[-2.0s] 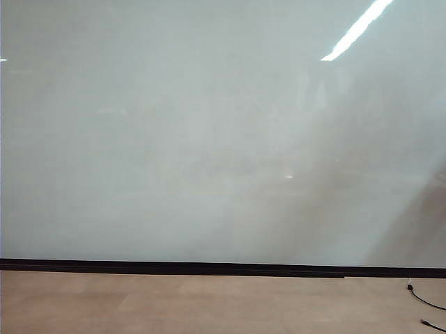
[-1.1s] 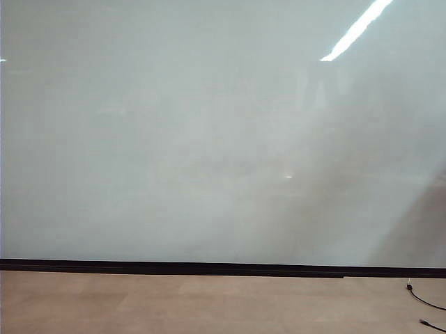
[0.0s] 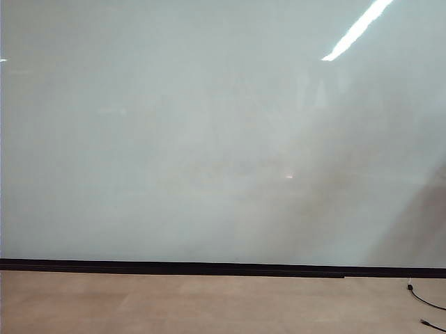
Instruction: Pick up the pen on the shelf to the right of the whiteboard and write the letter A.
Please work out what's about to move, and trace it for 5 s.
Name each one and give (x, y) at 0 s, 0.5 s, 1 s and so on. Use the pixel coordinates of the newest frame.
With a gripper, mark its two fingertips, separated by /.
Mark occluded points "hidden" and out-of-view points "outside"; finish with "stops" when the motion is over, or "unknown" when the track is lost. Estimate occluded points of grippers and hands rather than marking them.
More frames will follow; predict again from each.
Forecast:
white marker pen with black tip: hidden hidden hidden hidden hidden (398, 90) (313, 101) (255, 101) (243, 103) (238, 106) (238, 104)
robot's right gripper: outside outside outside outside outside (418, 56)/(423, 56) (315, 89)/(320, 89) (256, 91)/(260, 91) (236, 91)/(240, 90) (237, 94)/(241, 93) (239, 94)/(243, 93)

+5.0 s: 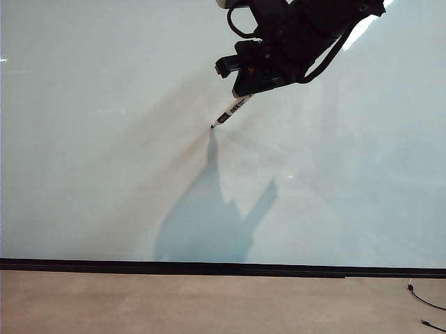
white marker pen with black tip: (238, 104) (244, 92) (252, 72) (258, 57) (264, 39) (273, 27) (277, 29) (279, 53) (282, 44) (281, 32) (282, 38)
robot's right gripper: (239, 94)/(243, 93) (245, 83)/(248, 82) (253, 61)/(256, 60) (262, 41)/(265, 40) (264, 24)/(268, 22) (271, 10)/(275, 9) (261, 2)/(265, 1) (283, 34)/(288, 35) (285, 32)/(289, 34) (287, 10)/(291, 12) (282, 28)/(286, 30)

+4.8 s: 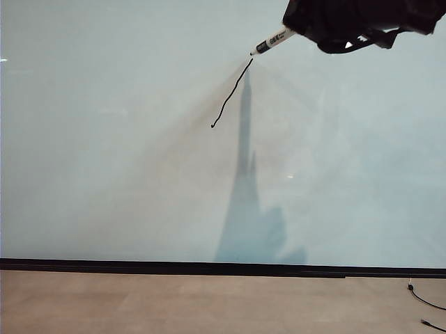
white marker pen with black tip: (283, 35) (280, 42) (281, 53) (287, 68) (293, 81) (294, 88) (297, 96) (298, 97) (286, 69) (262, 58) (255, 64)
robot's right gripper: (288, 22)/(292, 24) (286, 29)/(290, 32) (287, 44)/(291, 46) (289, 56)/(293, 58) (294, 63)/(298, 65) (298, 74)/(303, 76) (302, 84)/(306, 85) (305, 90)/(309, 91) (290, 55)/(295, 56) (265, 41)/(270, 41) (252, 50)/(257, 50)

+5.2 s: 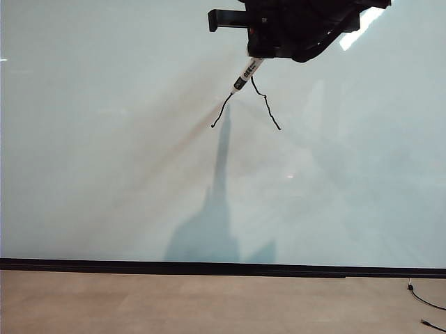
white marker pen with black tip: (253, 66) (253, 67) (255, 69) (259, 70) (265, 69) (272, 67) (280, 65) (293, 51) (318, 29) (386, 49) (417, 106)
robot's right gripper: (253, 52)/(258, 52) (255, 52)/(260, 52) (257, 56)/(262, 56) (261, 60)/(266, 60) (267, 56)/(272, 56) (274, 53)/(278, 53) (281, 52)/(286, 52) (287, 48)/(292, 48) outside (418, 5)/(423, 5) outside

